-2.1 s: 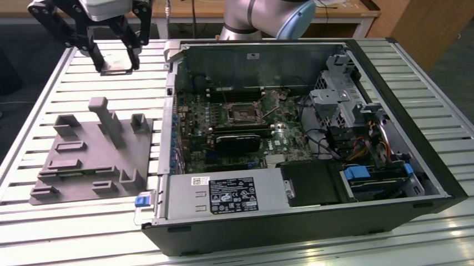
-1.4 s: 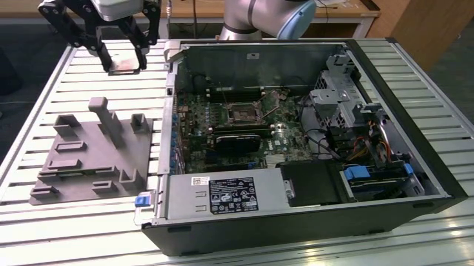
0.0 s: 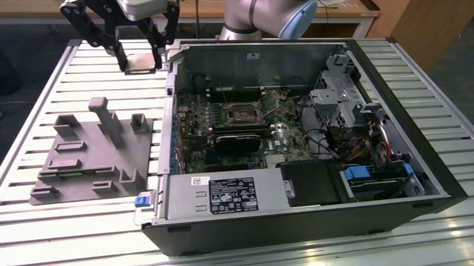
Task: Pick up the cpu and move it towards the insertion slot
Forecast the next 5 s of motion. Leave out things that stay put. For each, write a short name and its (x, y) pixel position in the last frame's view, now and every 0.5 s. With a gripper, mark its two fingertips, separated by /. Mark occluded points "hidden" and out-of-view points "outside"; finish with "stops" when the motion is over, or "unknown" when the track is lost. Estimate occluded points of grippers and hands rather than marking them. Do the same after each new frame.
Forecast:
silver square CPU: (140, 64) (147, 63) (152, 63) (157, 63) (162, 63) (166, 62) (171, 62) (175, 62) (181, 62) (188, 61) (196, 60)
gripper: (159, 66)/(129, 67) (164, 66)/(135, 67) (169, 66)/(140, 67) (174, 66)/(144, 67) (177, 66)/(148, 66) (182, 65)/(152, 66) (186, 65)/(157, 66) (191, 65)/(162, 66) (196, 65)/(167, 66) (203, 65)/(175, 66) (211, 65)/(183, 66)

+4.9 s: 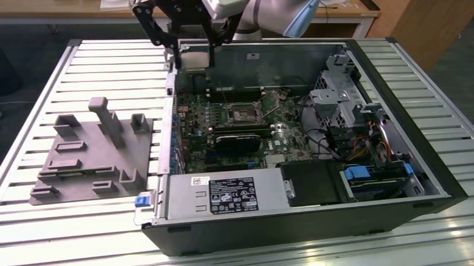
silver square CPU: (195, 61) (201, 60) (207, 59) (211, 57) (215, 56) (220, 55) (224, 54) (229, 53) (235, 52) (239, 50) (243, 48)
gripper: (210, 65)/(181, 66) (217, 64)/(189, 65) (222, 62)/(194, 63) (226, 61)/(198, 62) (229, 60)/(202, 61) (233, 59)/(206, 60) (237, 59)/(210, 59) (243, 58)/(216, 59) (247, 56)/(221, 57) (253, 55)/(227, 55) (257, 53)/(232, 53)

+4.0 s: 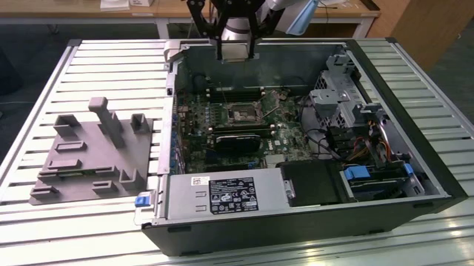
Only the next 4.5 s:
silver square CPU: (235, 52) (239, 50) (243, 48) (247, 46) (251, 44) (252, 41) (251, 37) (251, 34) (250, 31) (250, 29)
gripper: (247, 56)/(221, 57) (253, 55)/(227, 55) (257, 53)/(232, 53) (262, 51)/(236, 52) (264, 48)/(239, 49) (264, 44)/(240, 45) (263, 41)/(239, 41) (263, 37)/(239, 38) (262, 34)/(238, 35) (262, 32)/(238, 33)

